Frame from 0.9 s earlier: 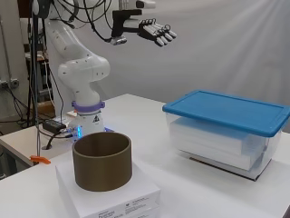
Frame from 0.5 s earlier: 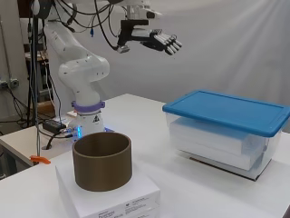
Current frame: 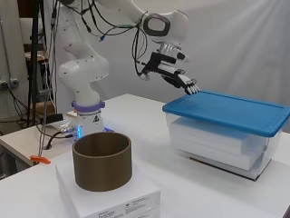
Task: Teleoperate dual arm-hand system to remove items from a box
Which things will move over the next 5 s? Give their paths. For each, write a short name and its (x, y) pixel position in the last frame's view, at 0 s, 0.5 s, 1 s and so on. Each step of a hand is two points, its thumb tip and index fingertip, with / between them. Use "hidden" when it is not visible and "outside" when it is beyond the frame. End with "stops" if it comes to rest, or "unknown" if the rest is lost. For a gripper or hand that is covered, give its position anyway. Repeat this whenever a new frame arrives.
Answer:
blue plastic lid: (230, 111) (232, 112) (235, 102) (246, 109) (248, 111) (249, 112) (250, 112) (250, 112) (255, 112) (260, 112) (264, 113)
five-fingered robot hand: (179, 87)/(199, 90) (180, 101)/(210, 101) (190, 78)/(210, 74) (204, 46)/(225, 33) (188, 79)/(207, 80) (193, 73)/(209, 78) (183, 80)/(197, 84) (183, 88)/(197, 94) (190, 87)/(203, 94) (196, 88)/(210, 94) (202, 82)/(217, 86)

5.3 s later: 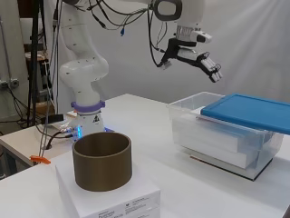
red snack packet: hidden hidden (218, 117) (218, 117) (218, 117) (218, 117) (214, 116) (188, 100) (157, 81) hidden hidden
brown cylindrical container: (102, 161) (102, 161) (102, 161) (102, 161) (102, 161) (102, 161) (102, 161) (102, 161) (102, 161) (100, 163) (97, 165)
five-fingered robot hand: (206, 73)/(222, 76) (198, 98)/(215, 99) (227, 104)/(244, 109) (221, 107)/(237, 112) (205, 112)/(220, 114) (203, 109)/(218, 113) (204, 117)/(217, 116) (177, 101)/(192, 97) (143, 79)/(162, 73) (144, 93)/(168, 88) (146, 104)/(173, 101)

